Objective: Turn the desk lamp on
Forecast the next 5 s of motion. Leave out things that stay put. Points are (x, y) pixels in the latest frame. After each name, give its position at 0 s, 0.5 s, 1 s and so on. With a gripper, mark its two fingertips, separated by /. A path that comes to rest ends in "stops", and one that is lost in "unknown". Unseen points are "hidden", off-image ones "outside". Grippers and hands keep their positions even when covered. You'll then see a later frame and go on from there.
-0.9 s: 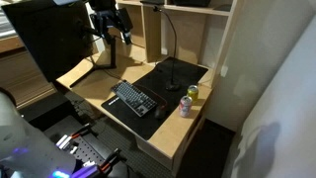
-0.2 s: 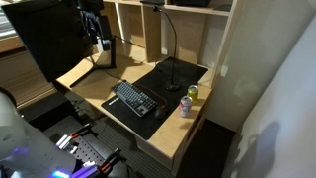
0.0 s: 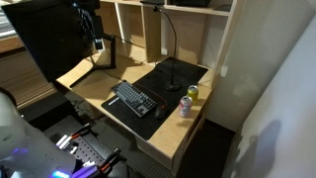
gripper: (101, 48)/(92, 40) (105, 44)/(97, 36) (135, 9)/outside (125, 39)/(120, 27) (127, 59)/(127, 48) (126, 66)/(129, 56) (131, 75)/(136, 67) (134, 70)/(142, 62) (136, 69)/(144, 61) (148, 66)/(156, 58) (150, 68)/(158, 61)

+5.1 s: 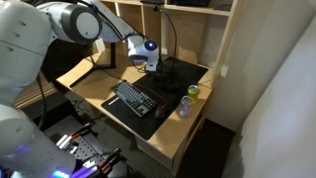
gripper: (149, 73)/(157, 66) (150, 76)/(159, 71) (152, 75)/(160, 69) (155, 68)/(163, 61) (153, 68)/(162, 62) (152, 68)/(162, 64) (152, 70)/(161, 66) (153, 71)/(162, 67) (153, 72)/(162, 68) (157, 71)/(162, 68) (158, 70)/(160, 69)

